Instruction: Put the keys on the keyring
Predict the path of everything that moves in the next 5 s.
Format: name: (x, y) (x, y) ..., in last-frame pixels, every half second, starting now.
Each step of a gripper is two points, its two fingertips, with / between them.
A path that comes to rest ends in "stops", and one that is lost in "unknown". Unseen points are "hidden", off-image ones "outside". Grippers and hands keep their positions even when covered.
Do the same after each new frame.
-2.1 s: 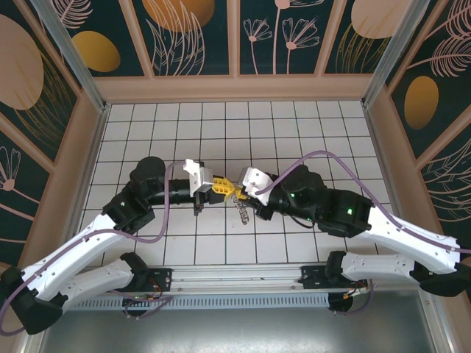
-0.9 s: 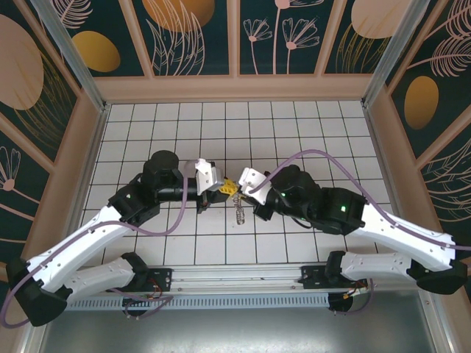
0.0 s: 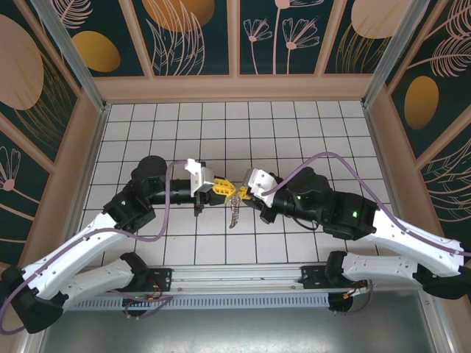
robot's right gripper: (241, 192)/(241, 192) (241, 194)/(241, 194) (240, 194)/(242, 190) (243, 192)/(243, 192) (241, 193)/(241, 193) (242, 196)/(244, 192) (242, 198)/(246, 189) (243, 185)/(250, 174) (238, 189)/(244, 181) (240, 191)/(245, 184) (239, 195)/(241, 193)

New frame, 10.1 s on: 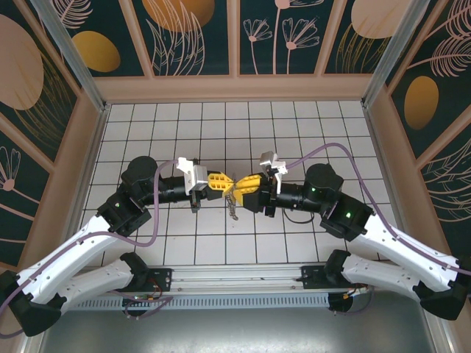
robot's left gripper: (233, 183)/(233, 183) (233, 182)/(233, 182) (232, 181)/(232, 181) (232, 181)/(232, 181) (232, 180)/(232, 180) (232, 180)/(232, 180) (232, 179)/(232, 179) (229, 181)/(229, 181) (225, 189)/(225, 189) stops
robot's right gripper: (235, 193)/(237, 186) (234, 188)/(236, 184) (236, 184)/(236, 184) (237, 183)/(237, 183) (236, 181)/(236, 181) (233, 182)/(233, 182) (235, 181)/(235, 181) (234, 176)/(234, 176) (233, 174)/(234, 172) (238, 190)/(240, 180) (232, 194)/(233, 184)

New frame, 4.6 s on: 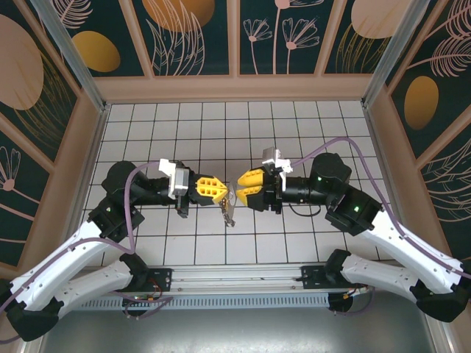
metal keyring holder with rings: (230, 203) (228, 203) (227, 204) (226, 202) (224, 201) (225, 200) (222, 200) (220, 199) (225, 198) stops
robot's right gripper: (237, 193)/(239, 183) (232, 193)/(232, 185) (236, 194)/(237, 183) (233, 194)/(233, 186) (231, 192)/(231, 192) (232, 192)/(232, 192) (231, 190)/(231, 190) stops

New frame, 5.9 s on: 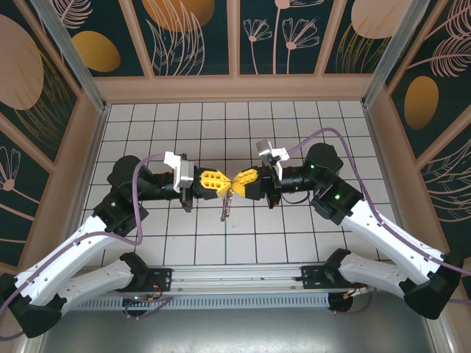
metal keyring holder with rings: (228, 197) (222, 198) (215, 199) (221, 196) (234, 199) (231, 199) (227, 199) (227, 195) (233, 189) stops
key with yellow tag: (224, 190) (224, 190) (224, 189) (224, 188) (235, 196) (234, 196) (231, 197) (234, 192) (240, 182) stops
robot's left gripper: (230, 183)/(230, 183) (231, 184)/(231, 184) (231, 183)/(231, 183) (231, 180)/(231, 180) (231, 183)/(231, 183) (231, 184)/(231, 184) (232, 184)/(232, 184) (233, 181)/(233, 181) (227, 162)/(230, 172) (231, 173)/(233, 182) (234, 178)/(235, 185)
robot's right gripper: (232, 185)/(232, 185) (229, 185)/(229, 185) (228, 183)/(228, 183) (230, 183)/(230, 183) (242, 189)/(245, 179) (236, 196)/(238, 182) (234, 191)/(236, 178) (233, 184)/(233, 184) (237, 174)/(237, 174) (239, 181)/(239, 181) (238, 184)/(238, 184)

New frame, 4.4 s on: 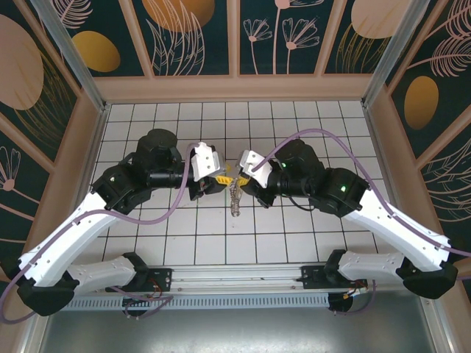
key with yellow tag: (239, 185) (238, 185) (238, 186) (237, 186) (232, 187) stops
robot's left gripper: (230, 170)/(232, 179) (234, 177)/(235, 185) (236, 180)/(237, 184) stops
robot's right gripper: (239, 182)/(239, 182) (239, 184)/(239, 184) (238, 185)/(238, 185) (239, 185)/(239, 185) (242, 193)/(247, 179) (254, 194)/(260, 179) (250, 201)/(252, 186) (246, 192)/(247, 179) (242, 187)/(243, 181) (243, 186)/(243, 184) (242, 187)/(242, 187)

